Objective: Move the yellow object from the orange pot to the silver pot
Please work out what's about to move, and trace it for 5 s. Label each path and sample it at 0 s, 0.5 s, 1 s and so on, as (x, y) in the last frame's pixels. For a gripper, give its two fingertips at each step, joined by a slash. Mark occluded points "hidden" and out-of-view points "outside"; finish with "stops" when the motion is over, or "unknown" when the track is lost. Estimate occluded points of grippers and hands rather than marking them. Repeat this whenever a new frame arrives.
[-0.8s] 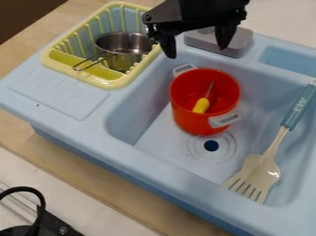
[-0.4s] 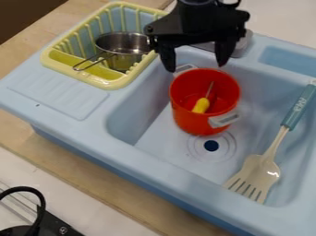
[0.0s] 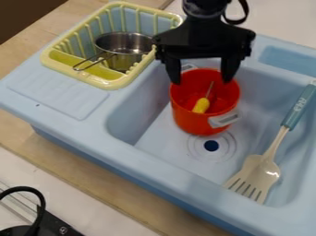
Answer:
yellow-handled toy knife: (203, 102) (203, 102) (204, 102) (206, 103) (201, 102) (195, 102) (187, 91) (178, 73) (164, 39) (147, 22) (134, 22)
orange pot with grey handles: (204, 101) (204, 101) (206, 101) (208, 101) (203, 100) (199, 101) (196, 103) (194, 104) stops
black robot gripper: (176, 83)/(227, 82) (182, 86)/(230, 88) (185, 90)/(232, 95) (186, 96)/(230, 103) (184, 101)/(220, 105) (186, 101)/(206, 104) (181, 87)/(196, 88) (172, 66)/(184, 67) (156, 33)/(167, 32) (138, 16)/(148, 14) (125, 17)/(135, 14)

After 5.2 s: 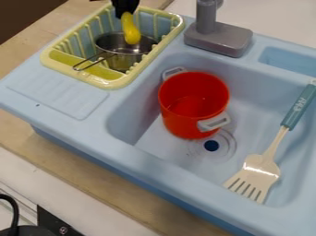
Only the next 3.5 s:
yellow-handled toy knife: (129, 24) (128, 36) (129, 42) (132, 47) (134, 51) stops
black robot gripper: (120, 18)/(130, 15) (118, 33)/(129, 30) (119, 40)/(131, 38) (114, 39)/(138, 35) (108, 37)/(144, 32) (91, 44)/(130, 35) (74, 51)/(115, 39) (83, 47)/(129, 39)

